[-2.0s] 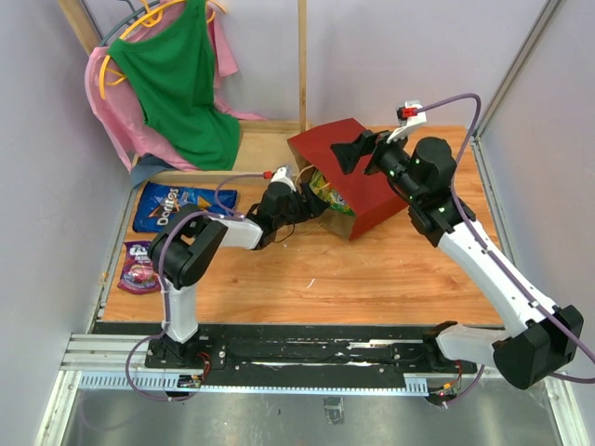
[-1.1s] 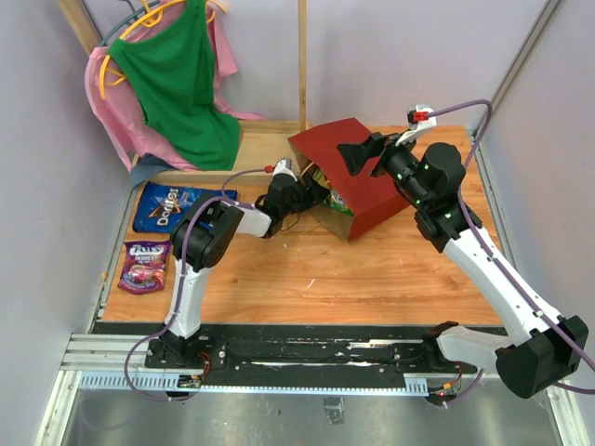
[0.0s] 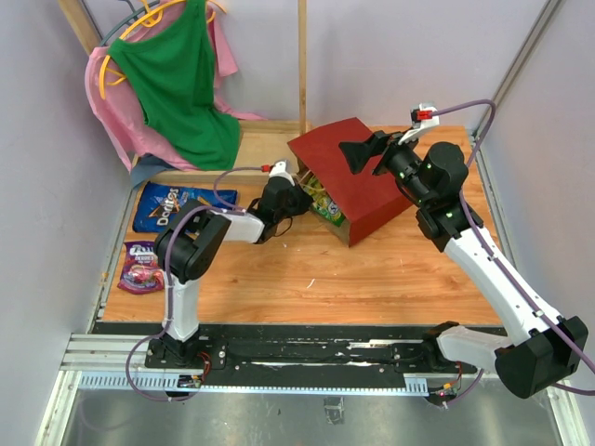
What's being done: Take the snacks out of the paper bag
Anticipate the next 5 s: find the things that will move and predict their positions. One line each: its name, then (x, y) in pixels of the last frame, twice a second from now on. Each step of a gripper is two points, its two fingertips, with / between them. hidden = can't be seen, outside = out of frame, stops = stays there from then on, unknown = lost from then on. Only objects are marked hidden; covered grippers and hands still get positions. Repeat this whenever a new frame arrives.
green Fox's candy packet: (328, 200) (326, 207) (324, 214) (323, 220) (322, 223) stops
robot's left gripper: (311, 198)/(312, 198) (308, 194)/(309, 194) (307, 202)/(314, 202) (298, 207)/(320, 208) (305, 235)/(325, 233) (326, 255)/(344, 249) (307, 257)/(327, 252) (278, 230)/(278, 230) (271, 233)/(288, 224) (284, 227)/(297, 218) (292, 219)/(299, 214)
robot's right gripper: (342, 142)/(371, 135) (340, 142)/(369, 137) (320, 157)/(347, 144) stops

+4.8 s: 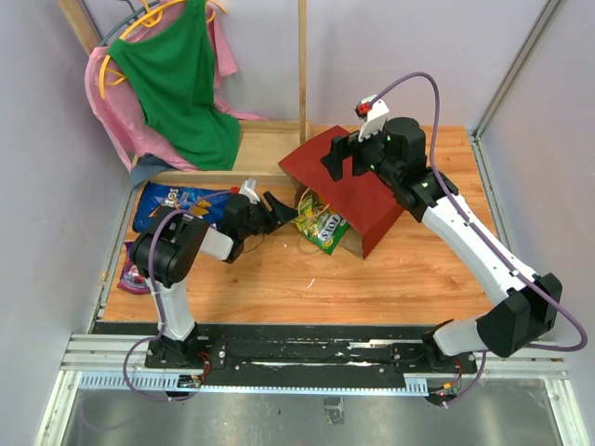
green Fox's candy packet: (319, 224) (319, 223) (311, 220) (279, 221) (244, 230) (218, 252) (214, 260) (216, 261) stops
robot's left gripper: (290, 219)/(299, 212) (295, 215)/(295, 215) (294, 210)/(294, 210) (272, 213)/(272, 213) (231, 218)/(231, 218) (201, 245)/(201, 245) (176, 280)/(193, 250) (201, 253)/(207, 246) (205, 251)/(210, 244) (203, 257)/(207, 246) (201, 262)/(201, 252)

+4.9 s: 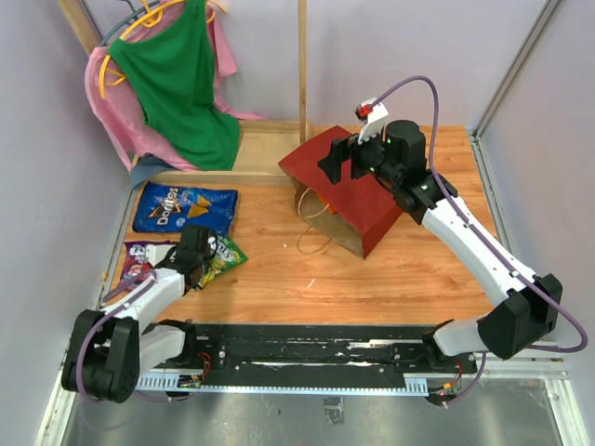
green Fox's candy packet: (218, 261) (204, 283) (205, 282) (210, 278) (208, 279) (198, 283) (194, 284) (195, 284) (196, 280) (197, 273) (198, 266)
robot's left gripper: (202, 260)/(203, 249) (186, 285)/(186, 274) (197, 269)/(206, 253) (212, 249)/(232, 235) (226, 259)/(246, 246) (199, 260)/(221, 243) (199, 247)/(222, 232) (186, 258)/(205, 237) (192, 269)/(209, 246) (190, 259)/(207, 238) (196, 249)/(217, 231)

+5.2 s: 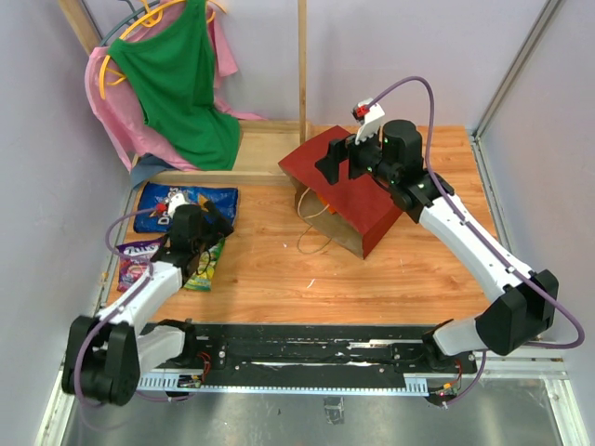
robot's left gripper: (204, 237)/(228, 221) (233, 218)/(256, 211) (243, 220)/(264, 214) (245, 224)/(266, 220) (245, 226)/(266, 222) (246, 227)/(266, 222) (252, 228)/(271, 223) (299, 215)/(317, 213) (328, 217)/(347, 211) (316, 188)/(337, 183) (310, 200)/(332, 196)
robot's right gripper: (316, 164)/(344, 149) (302, 178)/(324, 155) (296, 227)/(310, 211) (296, 233)/(311, 216) (287, 225)/(301, 209) (293, 210)/(295, 208) (299, 182)/(299, 182) (316, 161)/(317, 160) (342, 151)/(343, 151) stops

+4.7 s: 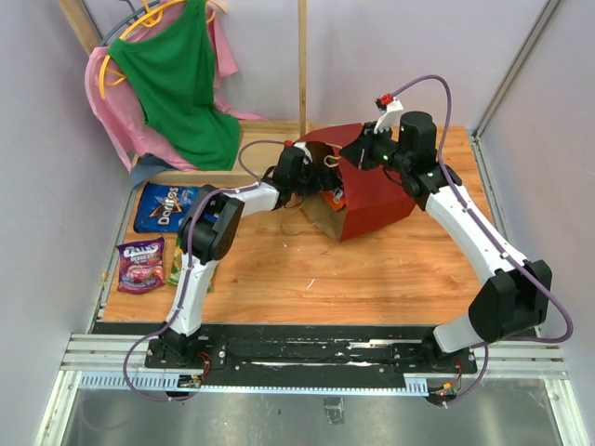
orange Fox's candy packet: (342, 190) (340, 190) (340, 192) (340, 193) (340, 192) (340, 190) (335, 192) (329, 210) (304, 220) (279, 231) (258, 229)
robot's left gripper: (318, 186)/(340, 182) (314, 204)/(336, 198) (328, 214)/(347, 205) (338, 219)/(352, 205) (335, 213)/(342, 207) (336, 200)/(336, 200) (331, 192)/(331, 192) (325, 194)/(325, 194) (282, 240)/(282, 240) (262, 246)/(262, 246) (242, 236)/(242, 236)

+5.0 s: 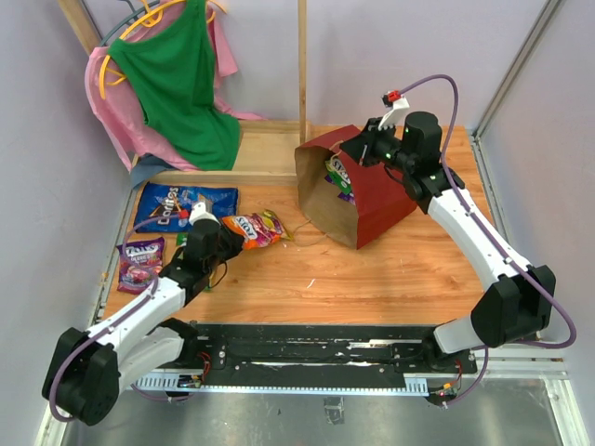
red paper bag: (354, 186) (353, 186) (352, 187) (352, 187) (354, 186) (374, 182) (380, 181) stops
orange Fox's candy packet: (258, 230) (265, 216) (263, 207) stops
robot's left gripper: (242, 236)/(242, 236) (248, 219)/(248, 219) (237, 205)/(243, 203) (233, 195)/(261, 191) (300, 210)/(326, 213) (338, 190)/(361, 194) (357, 182)/(380, 185) (369, 187)/(390, 187) (367, 192)/(391, 188) (356, 195)/(379, 187) (359, 186)/(377, 178)
robot's right gripper: (342, 145)/(342, 145) (340, 146)/(341, 146) (335, 149)/(336, 148) (335, 149)/(335, 149) (346, 147)/(347, 147) (393, 140)/(394, 140) (398, 148)/(398, 148) (393, 146)/(393, 146) (389, 145)/(389, 145) stops

